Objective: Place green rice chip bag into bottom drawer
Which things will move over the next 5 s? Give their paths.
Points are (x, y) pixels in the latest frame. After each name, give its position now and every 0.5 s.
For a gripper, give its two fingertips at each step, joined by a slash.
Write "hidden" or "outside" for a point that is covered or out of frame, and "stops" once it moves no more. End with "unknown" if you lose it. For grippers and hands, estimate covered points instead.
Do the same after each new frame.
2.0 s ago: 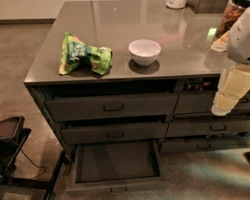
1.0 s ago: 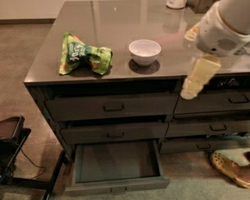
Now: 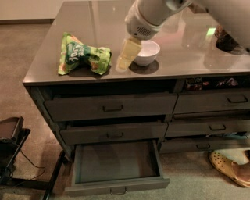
green rice chip bag: (85, 55) (85, 55) (85, 55) (85, 55) (85, 55) (85, 55) (85, 55) (84, 55) (84, 54) (87, 56) (93, 66)
robot gripper with yellow fingers: (120, 70)/(127, 20) (116, 70)/(123, 21) (97, 70)/(106, 23) (79, 69)/(90, 25) (70, 70)/(81, 29) (73, 73)/(82, 35) (77, 75)/(85, 39) (78, 71)/(84, 46) (79, 65)/(82, 53) (84, 66)/(86, 53) (90, 75)/(93, 60)

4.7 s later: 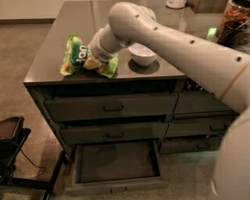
green rice chip bag: (88, 57) (95, 70) (103, 84) (106, 85) (104, 106) (100, 136) (101, 148) (103, 151) (105, 152) (108, 153) (113, 156)
robot gripper with yellow fingers: (85, 66)/(87, 54) (93, 80)/(96, 63) (101, 94)/(105, 73) (104, 96)/(108, 75) (101, 116)/(104, 97) (97, 145)/(99, 129) (98, 156)/(100, 141) (100, 158)/(101, 144) (103, 158)/(103, 146) (106, 159)/(106, 147) (111, 161)/(111, 149)

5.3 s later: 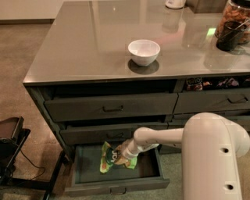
green rice chip bag: (117, 158) (122, 160) (124, 160) (125, 159) (126, 159) (126, 162) (127, 169) stops
robot gripper with yellow fingers: (115, 162)/(115, 151) (120, 164)/(119, 153) (122, 164)/(121, 154) (123, 164)/(122, 153) (124, 163)/(123, 153) (125, 166)/(124, 150) (128, 174)/(124, 145) (130, 175)/(127, 144) (135, 176)/(135, 143) (144, 175)/(147, 145) (149, 169)/(152, 152)

